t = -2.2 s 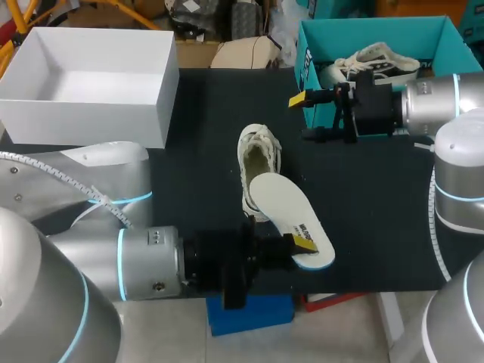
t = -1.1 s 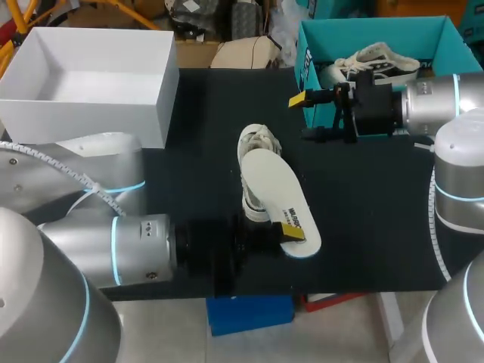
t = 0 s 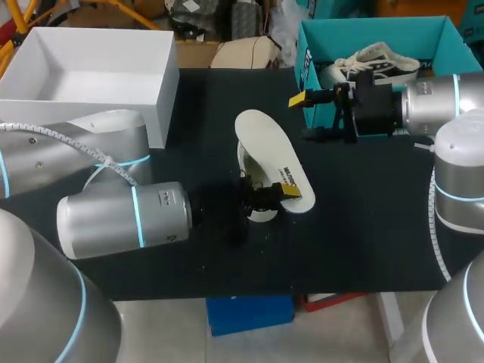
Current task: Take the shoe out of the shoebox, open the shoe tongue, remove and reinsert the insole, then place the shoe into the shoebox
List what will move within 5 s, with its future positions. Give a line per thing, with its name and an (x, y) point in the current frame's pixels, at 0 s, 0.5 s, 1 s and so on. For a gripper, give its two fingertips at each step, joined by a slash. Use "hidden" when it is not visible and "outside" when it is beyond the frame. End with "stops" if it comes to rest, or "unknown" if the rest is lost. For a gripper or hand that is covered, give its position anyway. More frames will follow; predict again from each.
white and blue insole: (274, 159) (286, 167) (306, 179) (327, 159) (326, 132) (325, 132) (331, 134) (336, 142) (324, 140) (316, 135) (312, 135)
robot's left gripper: (298, 194)/(298, 196) (305, 205)/(304, 207) (320, 222)/(320, 224) (347, 198)/(346, 202) (351, 154)/(351, 160) (354, 157)/(354, 162) (358, 145)/(358, 151) (363, 136)/(363, 142) (356, 133)/(356, 139) (360, 125)/(360, 131) (357, 122)/(357, 128)

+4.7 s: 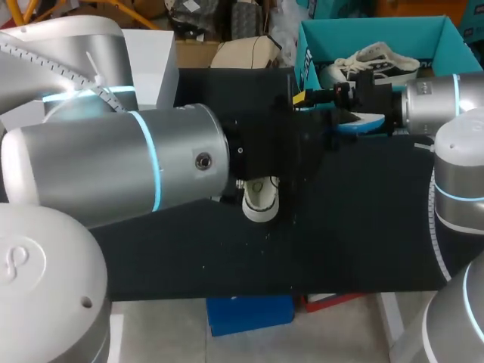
white and blue insole: (313, 133) (311, 126) (305, 88) (293, 77) (266, 72) (238, 77) (216, 82) (215, 78) (219, 103) (216, 112) (219, 115)
robot's left gripper: (355, 118)/(355, 124) (349, 118)/(349, 124) (344, 56)/(345, 62) (333, 53)/(335, 58) (303, 38)/(305, 43) (279, 41)/(281, 45) (250, 53)/(252, 57) (251, 52)/(253, 55) (250, 81)/(252, 84) (248, 90)/(249, 95) (246, 96)/(247, 100)

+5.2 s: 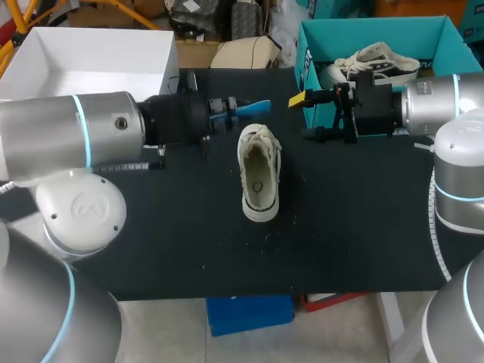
white and blue insole: (223, 117) (229, 126) (236, 137) (241, 149) (241, 156) (244, 151) (246, 146) (248, 142) stops
robot's left gripper: (252, 107)/(253, 112) (250, 127)/(251, 131) (255, 146)/(255, 150) (242, 167)/(242, 171) (244, 184)/(244, 187) (245, 180)/(245, 183) (247, 172)/(247, 174) (253, 175)/(253, 177) stops
robot's right gripper: (289, 105)/(298, 132) (289, 105)/(298, 132) (289, 105)/(298, 132) (289, 105)/(298, 132) (289, 105)/(298, 132) (289, 105)/(298, 132) (289, 105)/(298, 132) (286, 105)/(294, 132) (272, 113)/(271, 138) (261, 122)/(264, 140) (252, 132)/(254, 145)

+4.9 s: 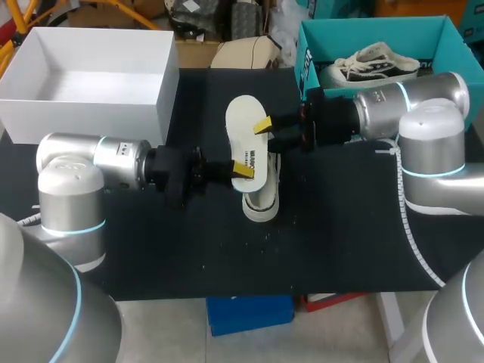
robot's left gripper: (252, 175)/(253, 177) (252, 175)/(252, 177) (252, 175)/(252, 177) (248, 163)/(247, 173) (228, 154)/(210, 183) (238, 153)/(204, 177) (255, 155)/(213, 168) (262, 157)/(220, 169) (257, 155)/(214, 162) (266, 147)/(222, 152) (261, 123)/(218, 127)
robot's right gripper: (253, 131)/(256, 146) (248, 131)/(251, 143) (252, 134)/(253, 138) stops

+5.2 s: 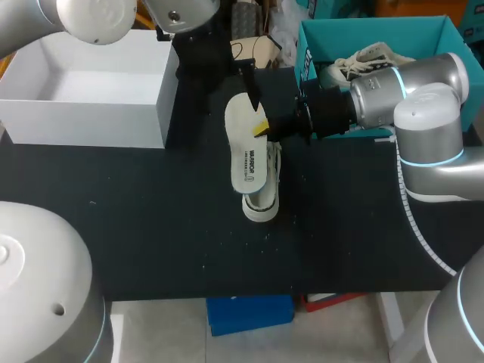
robot's left gripper: (256, 109)/(215, 113) (250, 87)/(211, 93) (254, 86)/(215, 92) (258, 110)/(215, 117) (261, 141)/(217, 149) (269, 148)/(226, 158) (262, 144)/(224, 161) (231, 153)/(207, 174) (212, 154)/(212, 179) (201, 168)/(218, 189) (199, 169)/(211, 190)

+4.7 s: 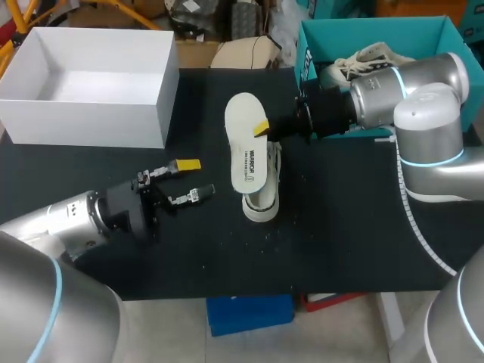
white and blue insole: (247, 141) (247, 141) (247, 141) (247, 141) (247, 141) (247, 141) (247, 141) (247, 141) (246, 142) (246, 149) (231, 167)
robot's left gripper: (200, 167)/(214, 188) (198, 174)/(208, 193) (196, 171)/(204, 189) (203, 165)/(209, 183) (208, 158)/(212, 177) (225, 146)/(228, 164) (241, 146)/(242, 157) (245, 148)/(246, 155) (250, 145)/(250, 147) (248, 153)/(248, 155) (230, 175)/(229, 177)
robot's right gripper: (252, 134)/(253, 135) (252, 134)/(253, 135) (252, 134)/(253, 135) (252, 134)/(253, 135) (252, 134)/(253, 135) (252, 134)/(253, 135) (252, 134)/(253, 135) (252, 134)/(253, 135) (253, 134)/(253, 135) (253, 124)/(260, 139) (263, 119)/(286, 137)

